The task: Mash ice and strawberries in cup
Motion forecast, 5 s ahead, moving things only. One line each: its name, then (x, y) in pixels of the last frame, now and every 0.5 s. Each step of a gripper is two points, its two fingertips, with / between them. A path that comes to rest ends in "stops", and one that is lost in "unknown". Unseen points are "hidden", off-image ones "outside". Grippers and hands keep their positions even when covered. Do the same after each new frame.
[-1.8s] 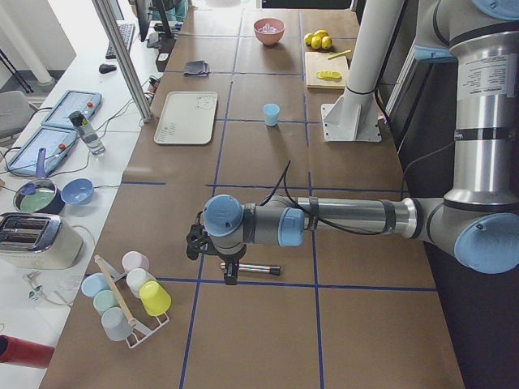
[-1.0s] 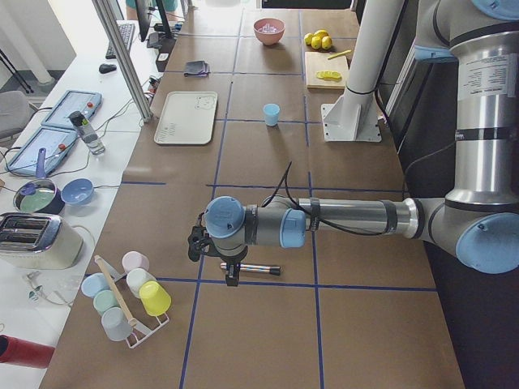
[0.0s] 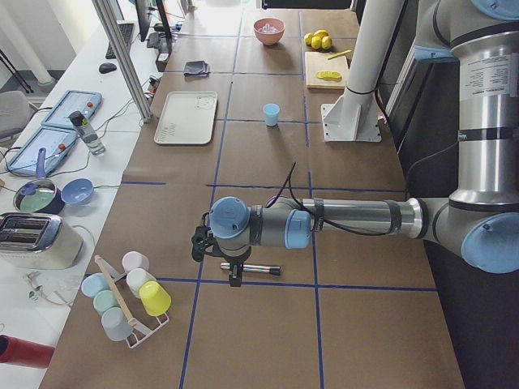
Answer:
robot's right gripper: (265, 10)/(264, 5) (270, 21)/(269, 15) (273, 27)/(272, 20) (274, 30)/(273, 24) (275, 31)/(274, 26) (275, 32)/(274, 27) (274, 32)/(273, 27) (274, 32)/(273, 28) (274, 31)/(273, 29) (276, 25)/(275, 23) (268, 19)/(267, 17)

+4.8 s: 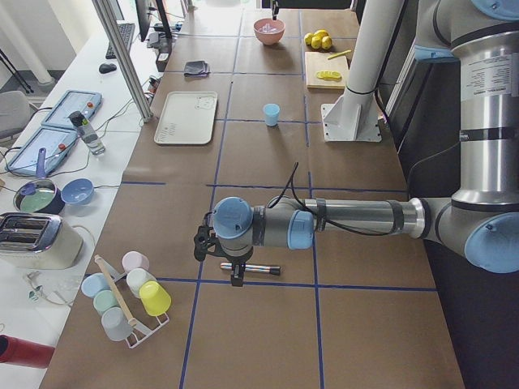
ice cube: (274, 19) (265, 38) (256, 57) (266, 80) (273, 98) (272, 102) (272, 105) hidden hidden hidden hidden
robot's right gripper: (274, 20)/(274, 18) (257, 26)/(256, 24) (257, 59)/(256, 57) (269, 88)/(268, 86) (273, 101)/(272, 98) (272, 103)/(271, 100) (271, 105)/(270, 102) (272, 106)/(270, 98) (263, 89)/(262, 79) (258, 57)/(256, 46) (260, 35)/(255, 24)

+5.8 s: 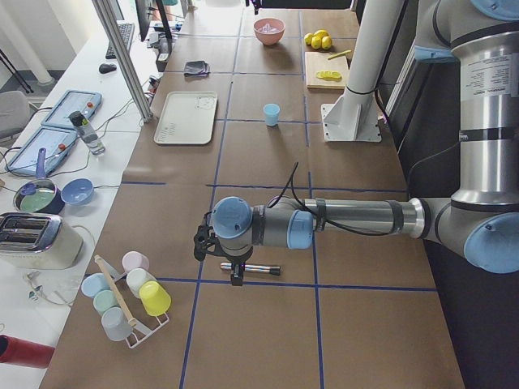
robot's right gripper: (256, 15)/(248, 7) (256, 14)/(247, 8) (263, 19)/(253, 14) (269, 20)/(260, 16) (271, 23)/(262, 19) (272, 25)/(264, 22) (272, 27)/(266, 25) stops

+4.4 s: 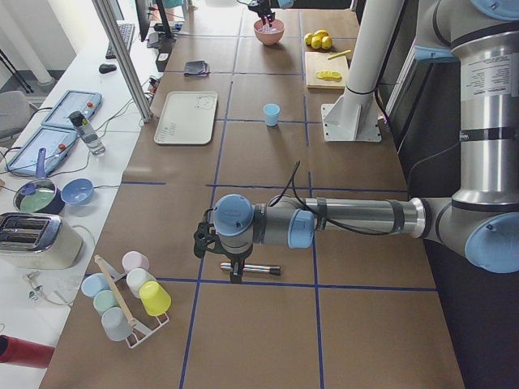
ice cube: (268, 27) (268, 26) (268, 24) (268, 19) (261, 28) (255, 37) (260, 58) (272, 86) (275, 102) hidden hidden
robot's right gripper: (271, 27)/(265, 25) (270, 27)/(267, 26) (270, 24)/(267, 23) (271, 17)/(268, 16) (264, 14)/(262, 13) (253, 31)/(251, 30) (261, 64)/(260, 62) (274, 90)/(273, 88) (274, 104)/(273, 101) stops

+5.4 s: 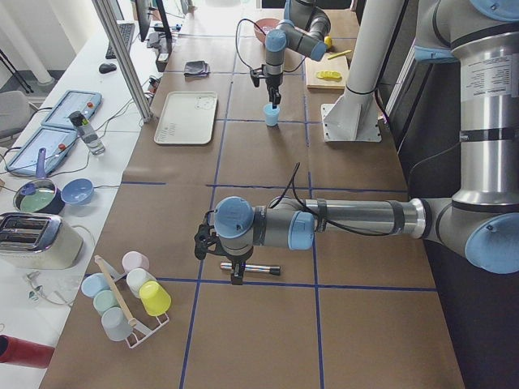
robot's right gripper: (274, 108)/(271, 102) (272, 103)/(268, 91) (267, 68)/(265, 58) (262, 46)/(263, 37) (265, 29)/(264, 23) (264, 24)/(264, 17) (266, 26)/(266, 18) (266, 27)/(267, 20) (265, 30)/(266, 23) stops

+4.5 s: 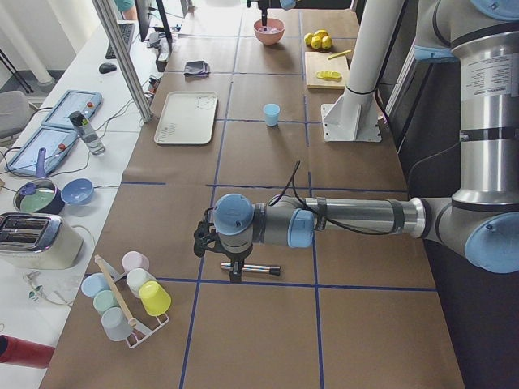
ice cube: (265, 29) (265, 29) (265, 29) (265, 29) (265, 29) (265, 28) (265, 22) (255, 37) (258, 64) (265, 85) (269, 94)
robot's right gripper: (266, 31)/(266, 25) (266, 31)/(266, 26) (266, 31)/(267, 26) (266, 32)/(267, 26) (266, 32)/(266, 27) (266, 30)/(266, 28) (264, 21)/(264, 19) (251, 32)/(251, 30) (258, 66)/(258, 63) (268, 94)/(268, 91) (272, 104)/(272, 102)

